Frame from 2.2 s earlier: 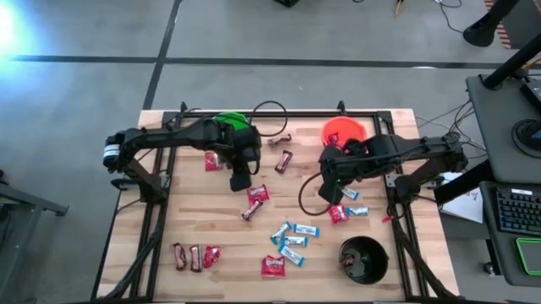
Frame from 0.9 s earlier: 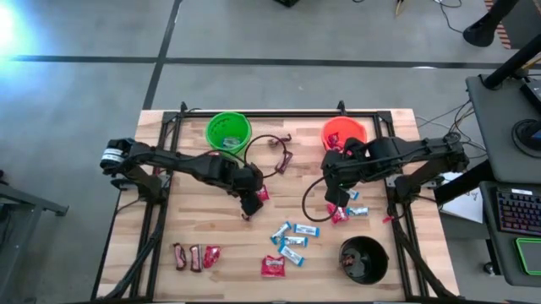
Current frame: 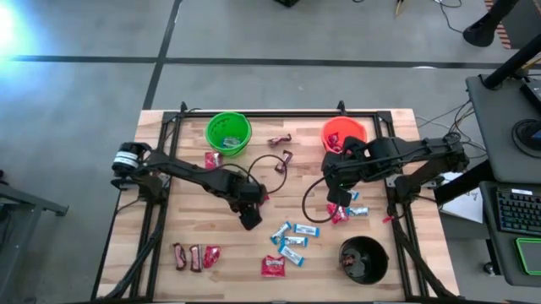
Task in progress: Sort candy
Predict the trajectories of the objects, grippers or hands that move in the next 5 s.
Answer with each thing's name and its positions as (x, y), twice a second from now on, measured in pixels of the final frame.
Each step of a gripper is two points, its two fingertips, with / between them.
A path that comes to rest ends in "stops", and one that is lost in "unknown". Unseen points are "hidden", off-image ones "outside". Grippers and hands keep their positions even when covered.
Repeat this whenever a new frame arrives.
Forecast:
brown candy bar: hidden hidden hidden hidden hidden (257, 208) (256, 195) (257, 178) (254, 173) (257, 175) (267, 174)
robot's left gripper: (245, 209)/(250, 216) (246, 211)/(251, 218) (245, 212)/(250, 219) (247, 217)/(248, 218) (250, 220)/(250, 221) (245, 209)/(245, 209) (243, 194)/(243, 195) (248, 170)/(248, 171) (247, 172)/(247, 173) (247, 173)/(247, 173) (262, 175)/(262, 176)
robot's right gripper: (332, 177)/(334, 169) (332, 177)/(334, 169) (332, 177)/(335, 169) (333, 177)/(334, 169) (333, 177)/(334, 170) (333, 178)/(333, 177) (319, 186)/(319, 185) (311, 185)/(311, 185) (294, 186)/(294, 186) (291, 182)/(292, 179) (284, 183)/(286, 175)

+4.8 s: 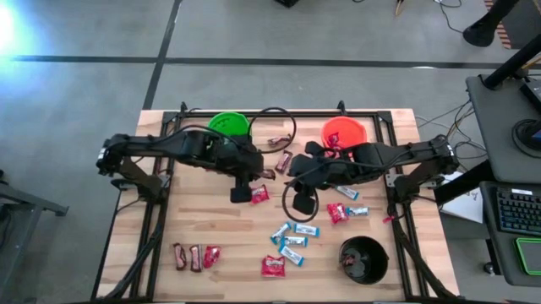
brown candy bar: (265, 174) (269, 174) (272, 173) (274, 173) (275, 173) (275, 173) (276, 173) (287, 170) (306, 176) (329, 198) (343, 225)
robot's left gripper: (260, 173)/(260, 174) (267, 175)/(267, 175) (272, 174)/(272, 174) (272, 175)/(272, 176) (273, 175)/(273, 175) (276, 176)/(276, 177) (276, 177)/(276, 178) (270, 174)/(270, 179) (255, 165)/(255, 174) (247, 167)/(246, 175) (244, 167)/(244, 176)
robot's right gripper: (286, 183)/(288, 176) (281, 183)/(284, 174) (280, 182)/(282, 173) (282, 177)/(285, 168) (280, 176)/(283, 167) (279, 175)/(282, 167) (280, 172)/(281, 170) (288, 170)/(289, 168) (308, 174)/(309, 172) (332, 195)/(333, 194) (346, 222)/(347, 221)

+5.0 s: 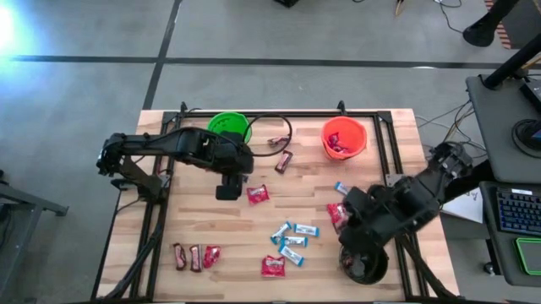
brown candy bar: (343, 225) hidden hidden hidden hidden (361, 255) stops
robot's left gripper: (244, 167)/(244, 176) (242, 167)/(242, 176) (242, 167)/(242, 176) (240, 167)/(239, 176) (239, 167)/(238, 176) (236, 166)/(235, 175) (228, 163)/(228, 172) (220, 161)/(220, 170) stops
robot's right gripper: (346, 222)/(347, 221) (364, 251)/(364, 250) (376, 257)/(377, 256) (377, 259)/(383, 254) (360, 247)/(366, 241) (339, 221)/(345, 214) (331, 203)/(335, 197) (335, 192)/(339, 186) (343, 186)/(348, 181) (339, 194)/(344, 189) (340, 206)/(346, 201)

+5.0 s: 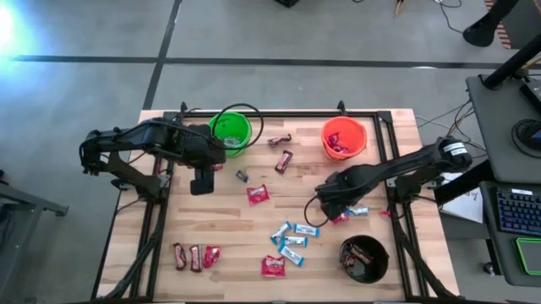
red candy packet: (337, 213) (337, 213) (337, 213) (337, 213) (337, 213) (337, 213) (337, 213) (337, 213) (337, 214) hidden (340, 193)
robot's right gripper: (340, 206)/(346, 201) (335, 205)/(341, 201) (334, 206)/(339, 201) (334, 208)/(341, 202) (333, 213)/(342, 209) (334, 214)/(343, 211) (333, 216)/(342, 212) (333, 217)/(342, 213) (335, 216)/(338, 215) (338, 215)/(338, 215) (335, 206)/(335, 206)

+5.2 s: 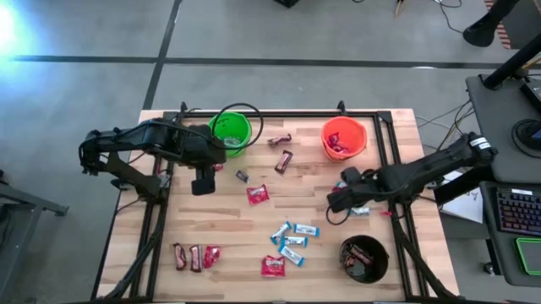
red candy packet: (340, 193) (344, 173) (343, 153) (340, 142) stops
robot's left gripper: (217, 161)/(218, 169) (219, 161)/(220, 169) (221, 161)/(223, 169) (223, 159)/(224, 167) (224, 157)/(226, 166) (224, 156)/(227, 164) (225, 154)/(228, 162) (224, 155)/(227, 163) (232, 157)/(235, 165) (246, 168)/(248, 176) (252, 174)/(255, 182)
robot's right gripper: (339, 198)/(339, 198) (344, 177)/(344, 177) (344, 161)/(344, 161) (340, 140)/(340, 140) (345, 137)/(345, 137) (343, 138)/(344, 138) (342, 137)/(344, 136) (342, 139)/(346, 135) (338, 135)/(342, 131) (341, 136)/(345, 131) (347, 140)/(351, 136)

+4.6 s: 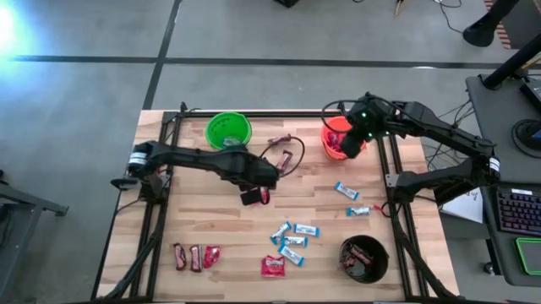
red candy packet: (258, 194) (258, 194) (258, 194) (258, 194) (258, 194) (258, 194) (258, 194) (258, 193) (259, 191) (262, 188) (265, 185)
robot's left gripper: (246, 170)/(249, 177) (251, 175)/(253, 183) (259, 184)/(262, 191) (254, 187)/(256, 194) (263, 183)/(266, 189) (253, 190)/(255, 196) (256, 191)/(258, 198) (255, 190)/(257, 196) (255, 191)/(257, 196) (256, 196)/(256, 197) (264, 189)/(264, 189)

